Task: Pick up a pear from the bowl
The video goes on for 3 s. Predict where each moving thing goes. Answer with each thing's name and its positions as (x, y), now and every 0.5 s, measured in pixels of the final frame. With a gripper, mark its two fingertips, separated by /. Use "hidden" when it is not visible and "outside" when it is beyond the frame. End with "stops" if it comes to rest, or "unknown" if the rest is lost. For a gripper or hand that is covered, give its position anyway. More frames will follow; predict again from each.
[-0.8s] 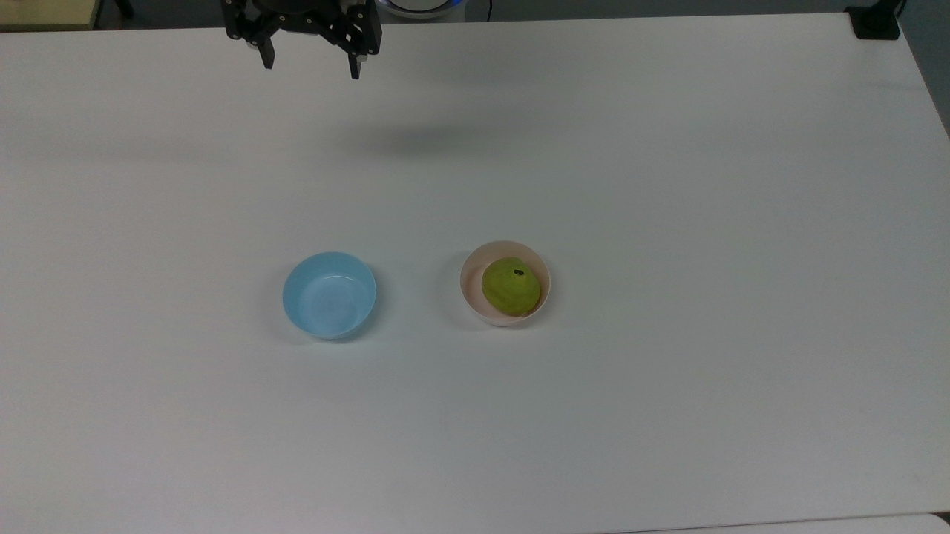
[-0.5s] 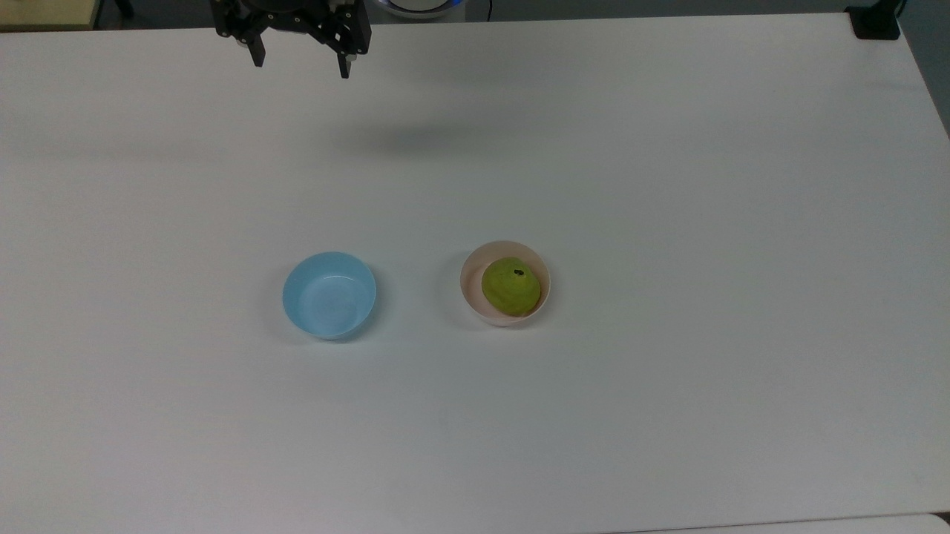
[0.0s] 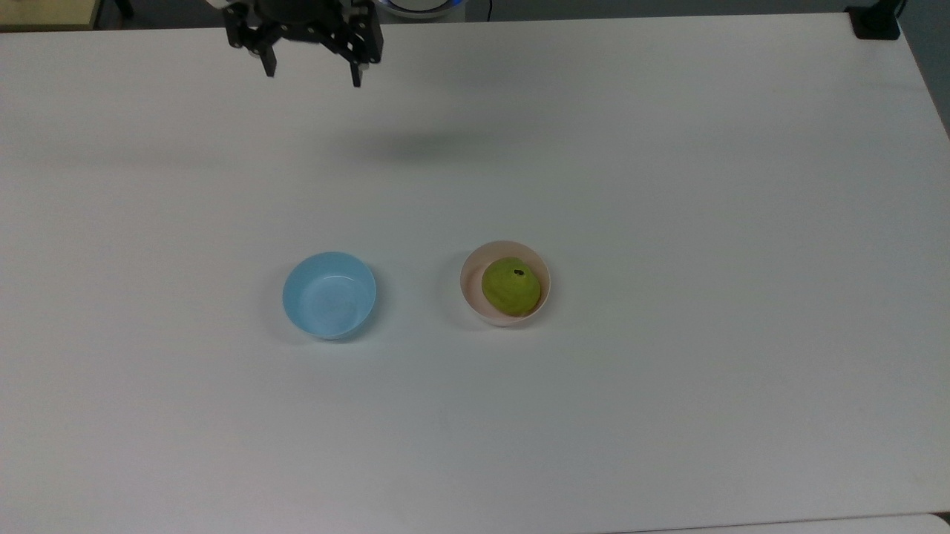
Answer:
green pear: (512, 286) (512, 286) (512, 286) (512, 289) (516, 291) (433, 198) (384, 175)
gripper: (277, 75)/(354, 84) (406, 212)/(480, 209) (471, 274)/(536, 266) (481, 293)/(543, 284) (486, 295)/(539, 288) (400, 200)/(458, 193) (354, 177)/(405, 169)

